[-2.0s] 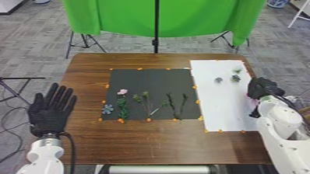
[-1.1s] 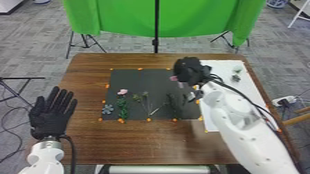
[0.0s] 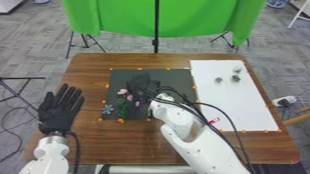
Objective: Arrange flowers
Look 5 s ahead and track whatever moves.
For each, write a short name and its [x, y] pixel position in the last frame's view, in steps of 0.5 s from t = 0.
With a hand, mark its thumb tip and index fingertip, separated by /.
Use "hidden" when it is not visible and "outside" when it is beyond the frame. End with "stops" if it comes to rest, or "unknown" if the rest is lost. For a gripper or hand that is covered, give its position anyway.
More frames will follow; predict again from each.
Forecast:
left hand: [50, 93]/[65, 85] [52, 92]/[67, 83] [54, 91]/[70, 82] [56, 90]/[72, 82] [55, 91]/[71, 82] [55, 91]/[71, 82] [55, 91]/[72, 82] [53, 93]/[70, 83] [49, 94]/[66, 84] [45, 93]/[62, 83] [44, 94]/[60, 84]
right hand: [134, 98]/[129, 92] [133, 100]/[128, 94] [133, 102]/[128, 96] [133, 103]/[127, 97] [133, 96]/[127, 89] [134, 97]/[128, 90] [135, 100]/[131, 94] [155, 87]/[154, 77] [184, 74]/[186, 62] [223, 83]/[225, 72] [214, 88]/[212, 80]

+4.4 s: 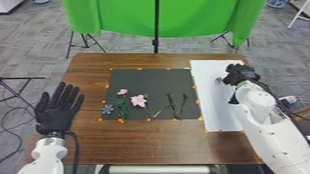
small blue-gray flower: [218, 80] hidden hidden hidden [158, 101] stops
left hand: [46, 93]/[62, 83] [44, 94]/[60, 84] [45, 93]/[62, 83] [47, 93]/[63, 83] [48, 93]/[65, 83] [49, 93]/[65, 83] [49, 93]/[65, 84] [49, 94]/[66, 84] [50, 95]/[66, 86] stops
right hand: [224, 82]/[227, 71] [217, 87]/[217, 79] [198, 92]/[196, 85] [178, 97]/[175, 90] [158, 101]/[155, 95] [184, 94]/[182, 88] [209, 86]/[210, 80] [226, 81]/[228, 75] [208, 84]/[208, 79] [191, 88]/[187, 83] [179, 92]/[175, 86]

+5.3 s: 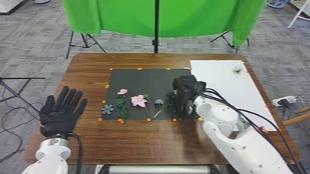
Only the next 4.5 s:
pale whitish-green flower: [237, 70] [237, 70] hidden hidden hidden hidden hidden [191, 105] stops
left hand: [50, 96]/[66, 87] [52, 95]/[67, 87] [56, 94]/[72, 86] [62, 93]/[77, 84] [62, 93]/[78, 84] [59, 91]/[75, 82] [56, 89]/[72, 79] [53, 89]/[70, 79] [50, 90]/[67, 80] [47, 90]/[64, 80]
right hand: [178, 95]/[174, 88] [185, 92]/[181, 81] [219, 72]/[220, 56] [235, 75]/[237, 66] [233, 79]/[232, 71] [216, 86]/[213, 80] [199, 97]/[196, 91] [192, 106]/[188, 99] [191, 99]/[188, 92] [191, 87]/[192, 77]

